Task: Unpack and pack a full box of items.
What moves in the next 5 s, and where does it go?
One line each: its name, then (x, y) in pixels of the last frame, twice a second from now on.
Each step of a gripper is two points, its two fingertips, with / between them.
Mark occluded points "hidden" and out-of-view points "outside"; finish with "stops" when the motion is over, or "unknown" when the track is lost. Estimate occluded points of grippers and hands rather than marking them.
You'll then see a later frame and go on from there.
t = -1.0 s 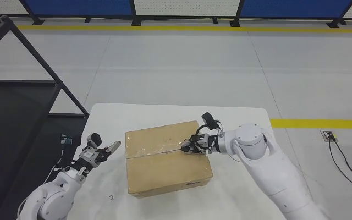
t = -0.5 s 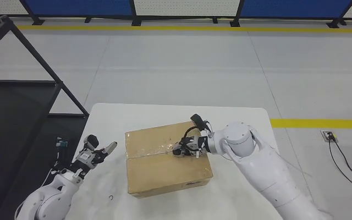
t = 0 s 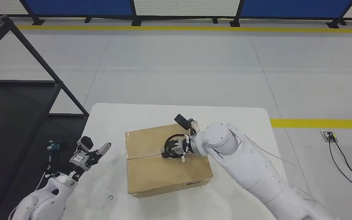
robot's left gripper: (87, 138)/(111, 144) (81, 141)/(105, 146) (80, 147)/(103, 152) (104, 152)/(127, 160) (111, 150)/(134, 159) (112, 147)/(135, 156) (93, 144)/(117, 149) (95, 139)/(119, 145) (95, 138)/(119, 144) (95, 136)/(121, 143) (85, 132)/(113, 135)
robot's right gripper: (161, 151)/(161, 151) (151, 154)/(151, 154) (141, 151)/(141, 151) (137, 153)/(137, 153) (135, 153)/(135, 153) (135, 159)/(136, 159) (148, 153)/(148, 153) (168, 149)/(168, 149) (193, 142)/(193, 142) (216, 137)/(216, 138) (247, 118)/(239, 137)

